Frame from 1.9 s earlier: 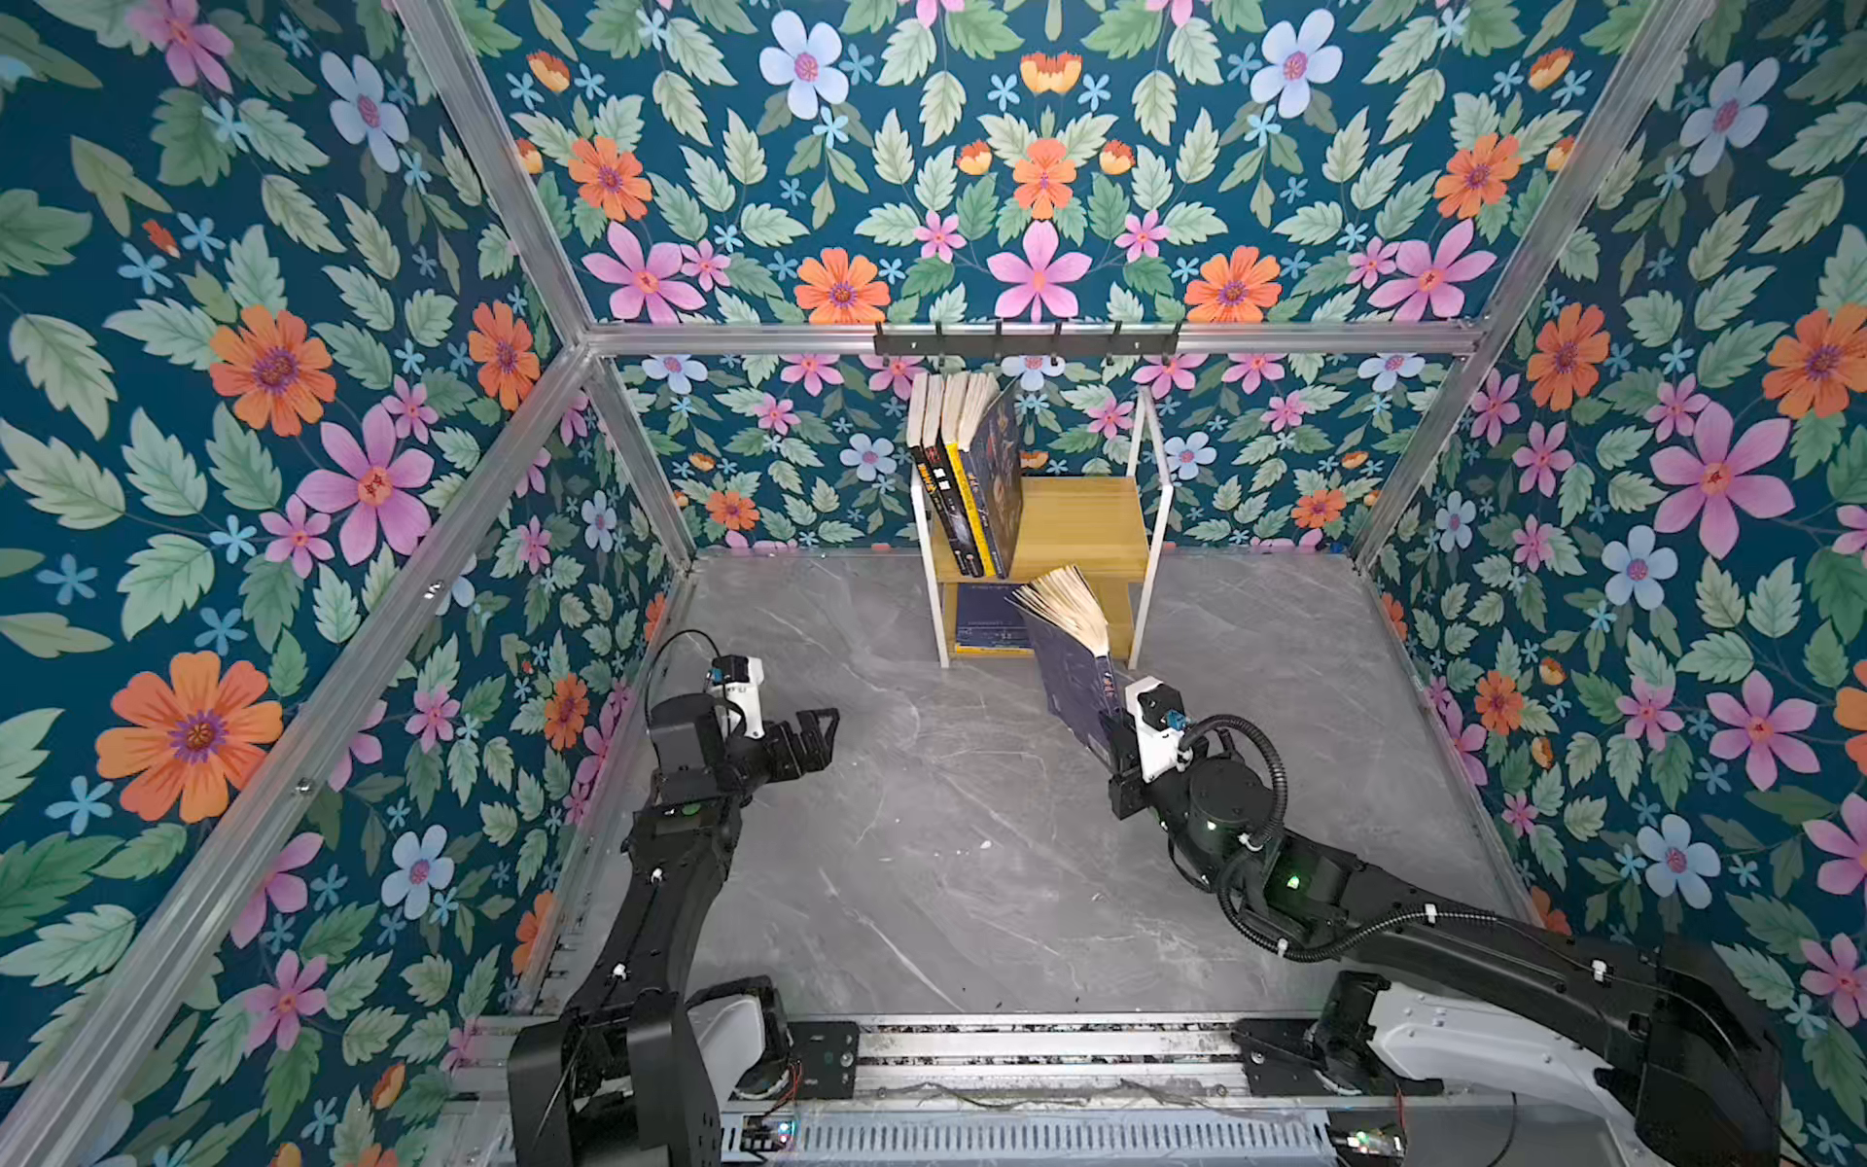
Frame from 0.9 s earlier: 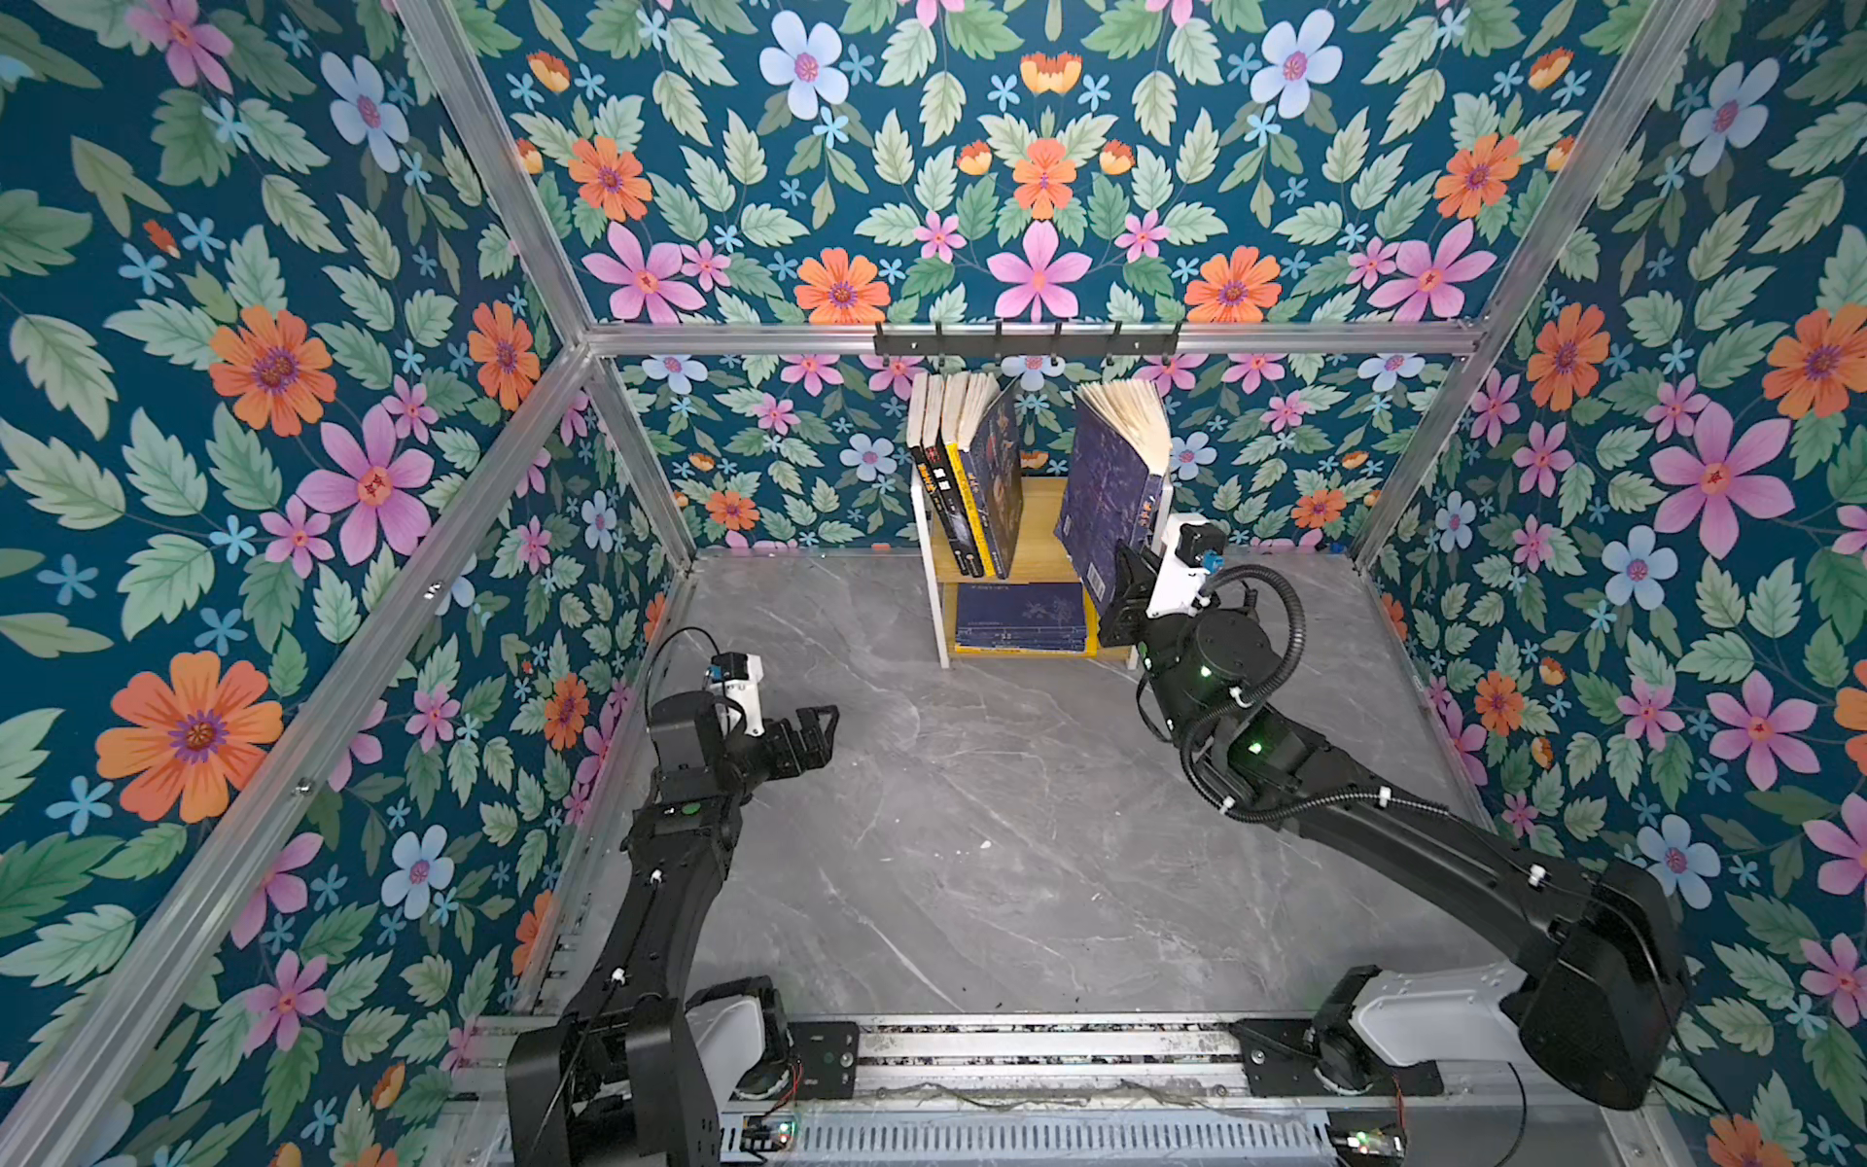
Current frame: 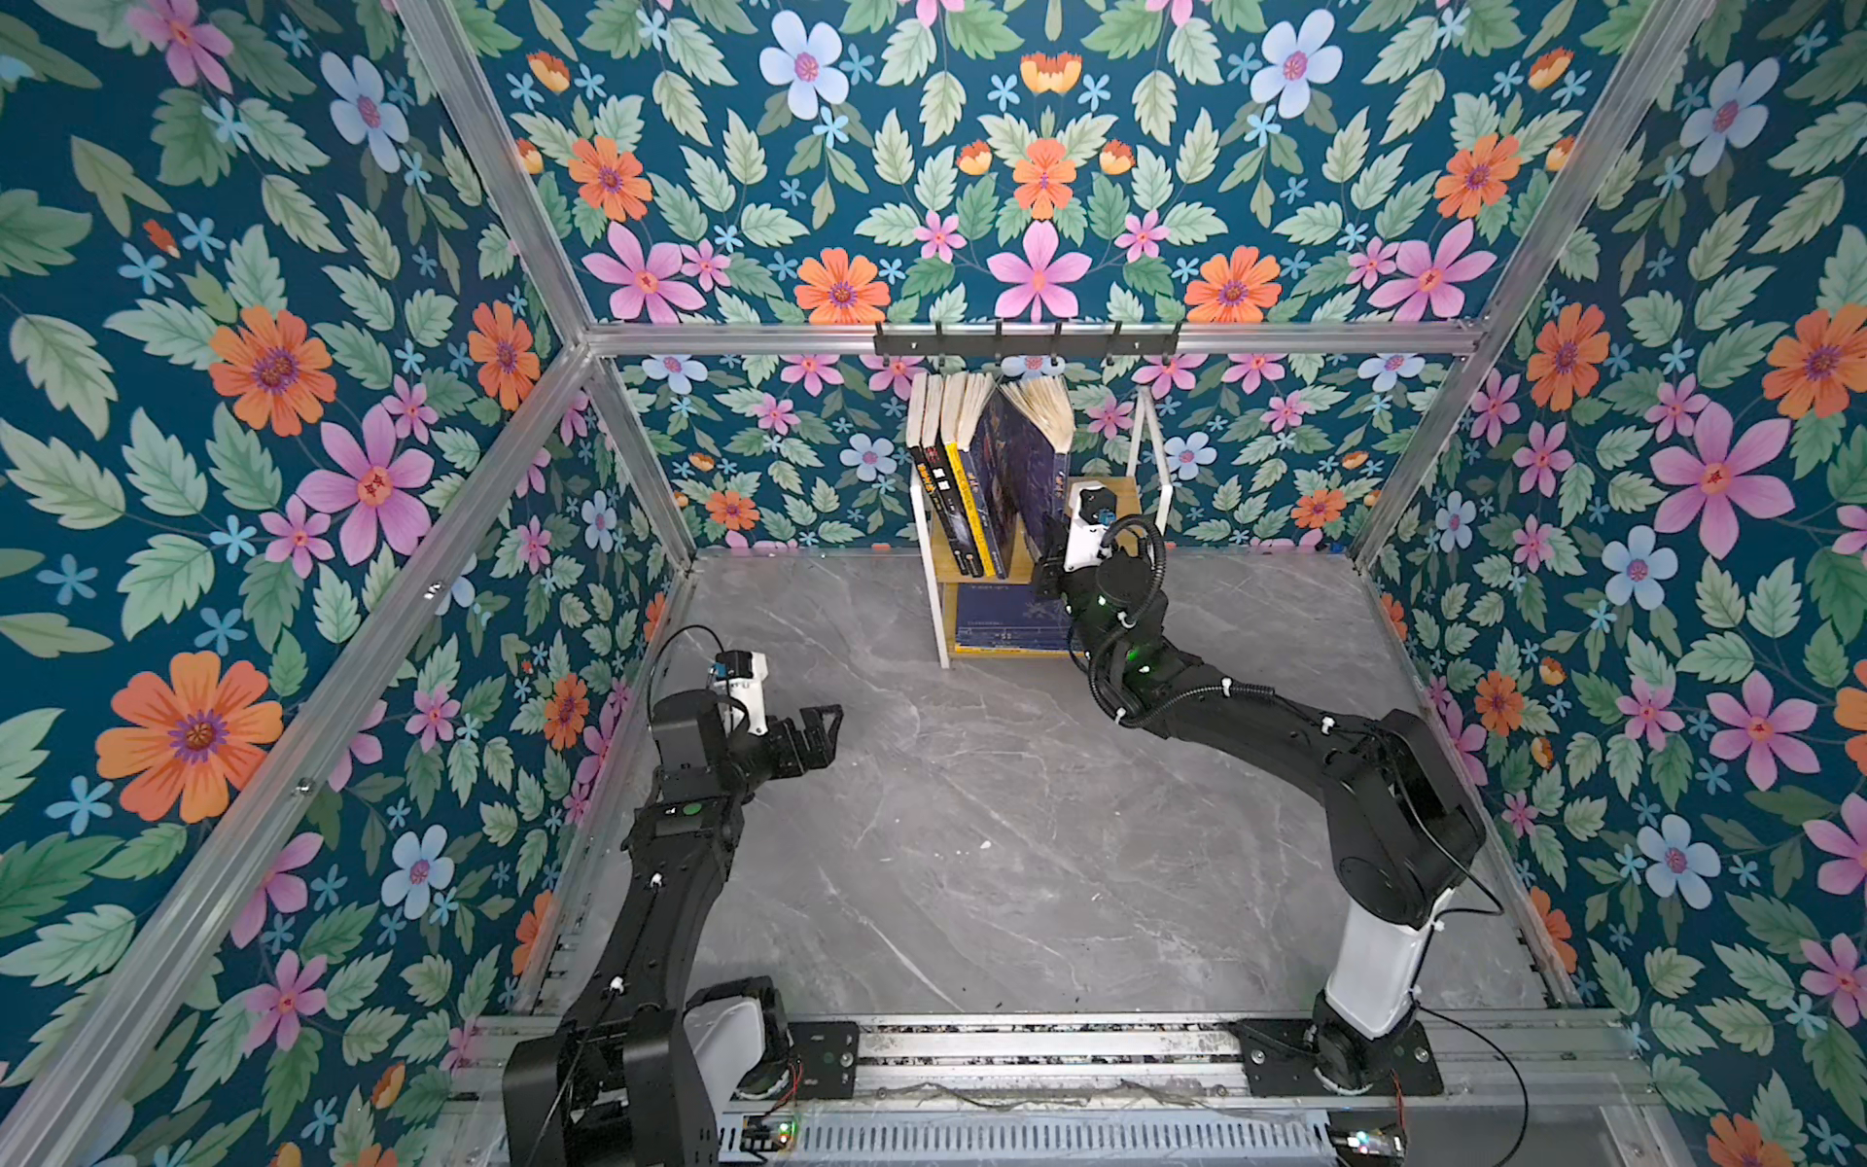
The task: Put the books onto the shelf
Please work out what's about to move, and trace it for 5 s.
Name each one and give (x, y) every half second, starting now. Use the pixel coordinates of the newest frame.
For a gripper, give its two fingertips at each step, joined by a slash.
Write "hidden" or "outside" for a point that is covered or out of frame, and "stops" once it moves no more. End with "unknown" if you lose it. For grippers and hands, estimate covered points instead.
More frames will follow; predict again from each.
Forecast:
robot's right gripper: (1048, 515)/(1055, 514) (1027, 516)/(1034, 515) (1001, 531)/(1028, 520) (979, 540)/(1023, 513) (1000, 548)/(1037, 521) (992, 571)/(1021, 540) (998, 565)/(1018, 540) (1001, 564)/(1018, 543) (1003, 562)/(1023, 539) (1008, 496)/(1025, 480) (998, 490)/(1017, 469)

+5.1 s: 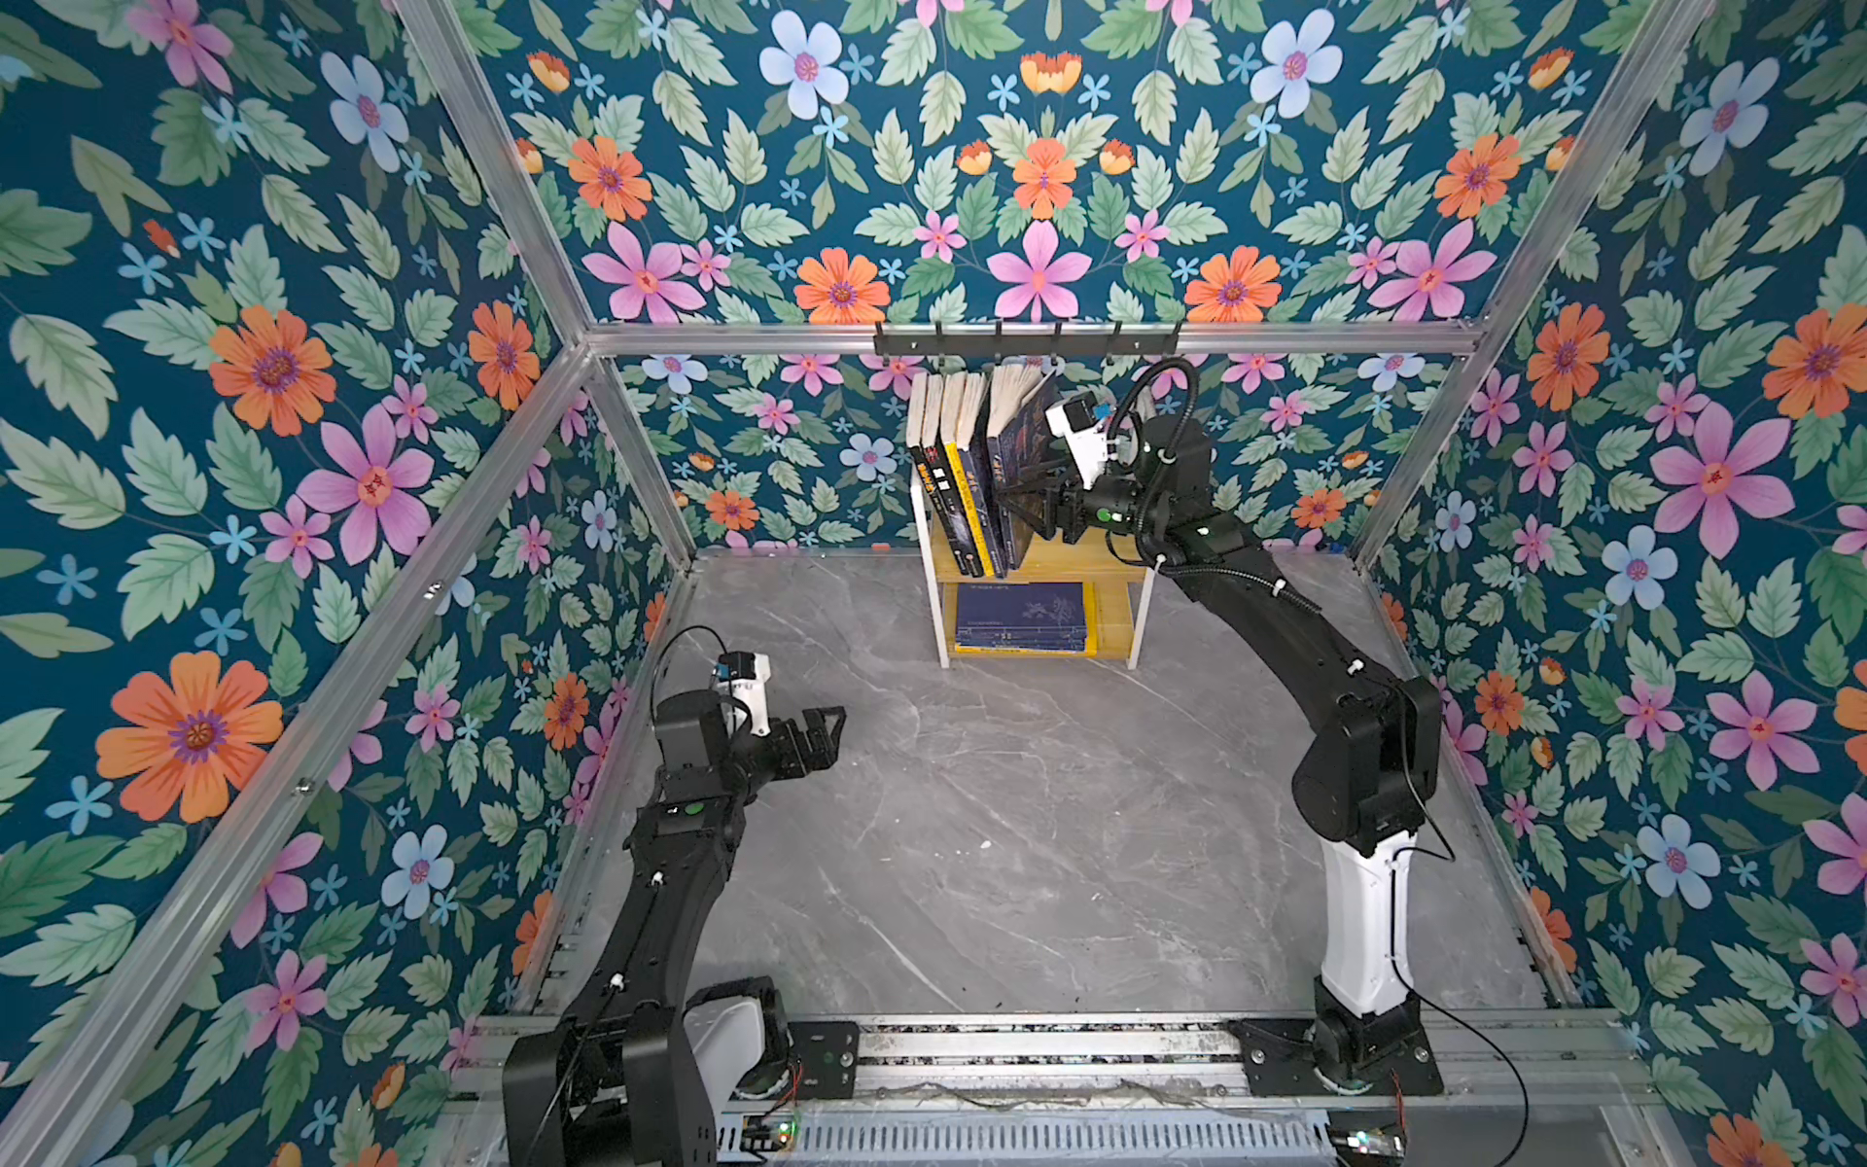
robot's right gripper: (997, 494)/(1017, 473) (1007, 511)/(1044, 495) (1000, 494)/(1047, 477) (997, 494)/(1036, 480) (1004, 493)/(1017, 487) (1004, 495)/(1017, 489) (985, 526)/(1025, 505) (1063, 522)/(1071, 519) (1060, 511)/(1064, 510) (1036, 529)/(1040, 528) (1042, 513)/(1051, 510)

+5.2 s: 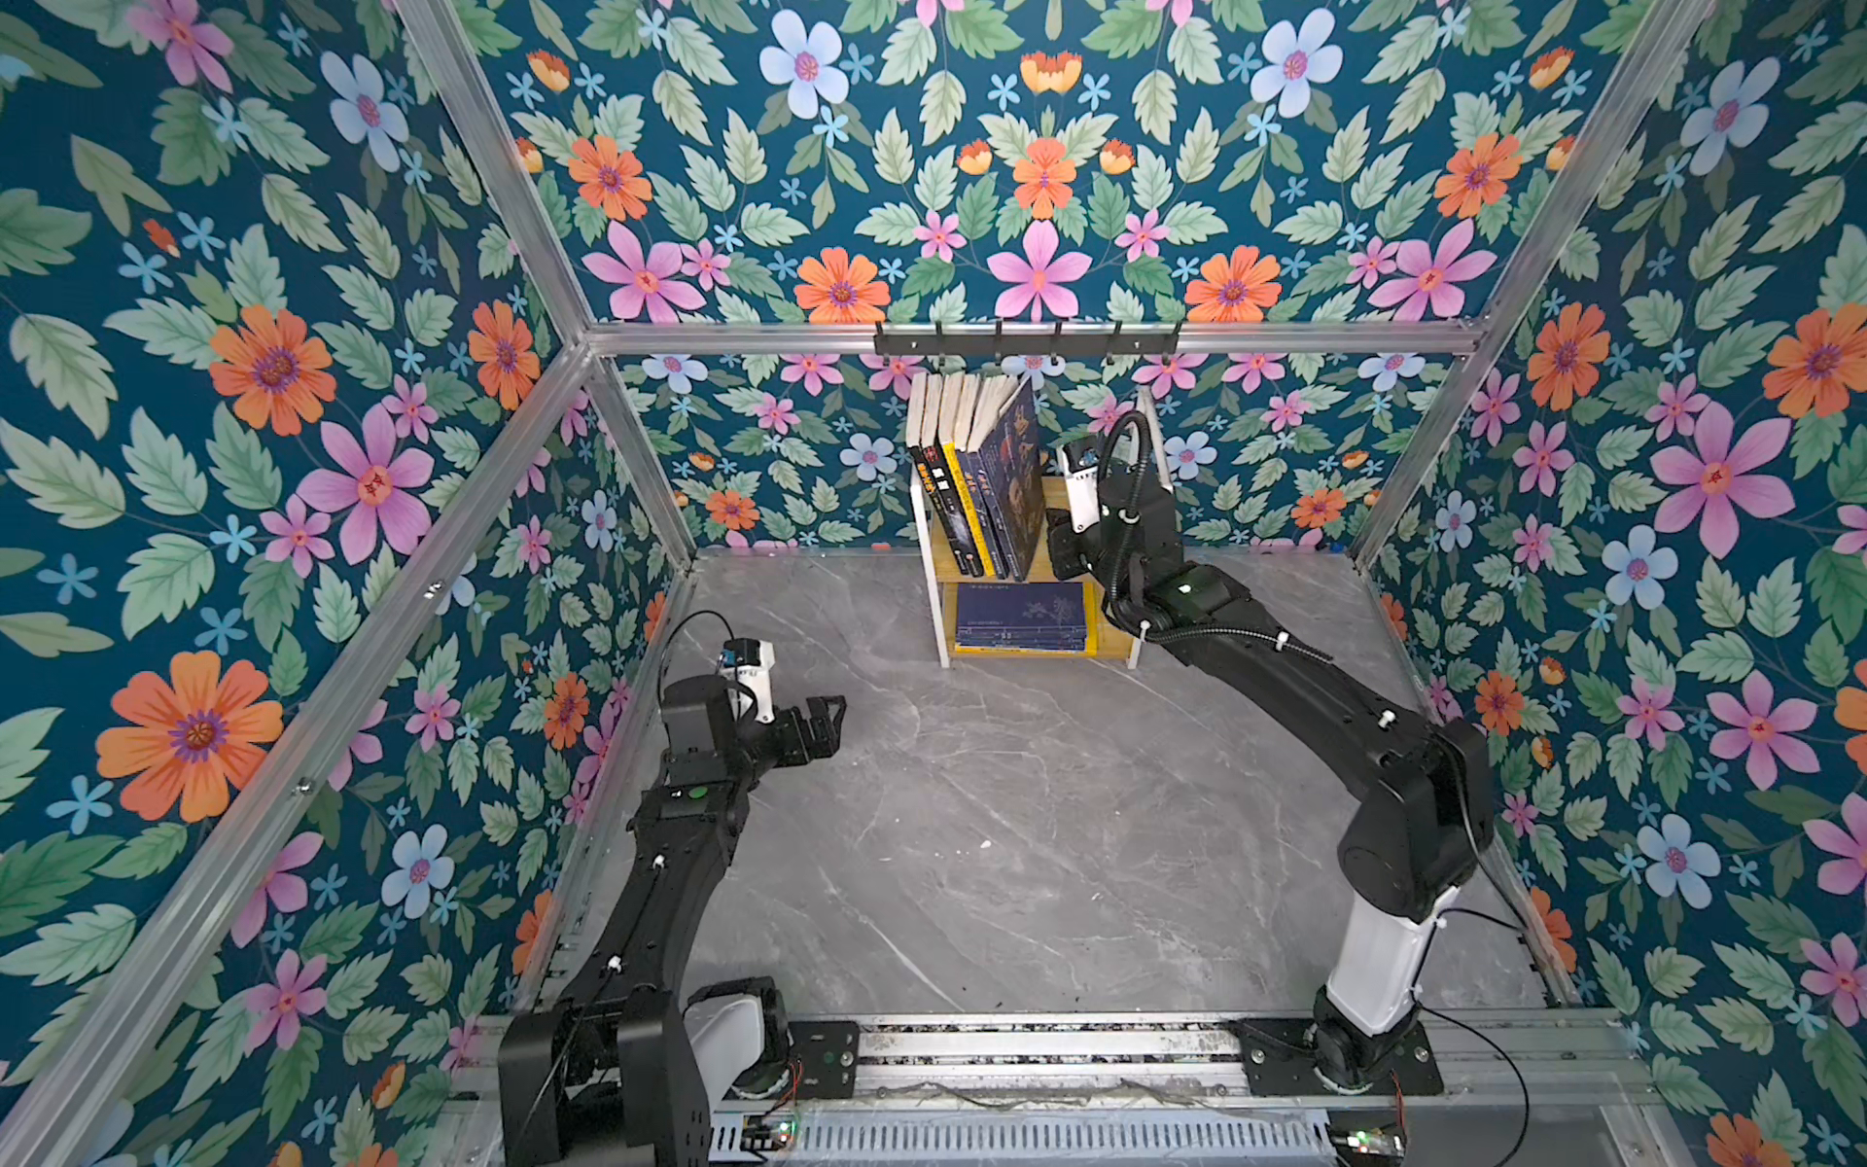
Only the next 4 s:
robot's right gripper: (1049, 513)/(1074, 505) (1085, 628)/(1158, 600) (1159, 717)/(1232, 699) (1224, 720)/(1297, 718) (1260, 718)/(1330, 729) (1247, 716)/(1314, 725) stops

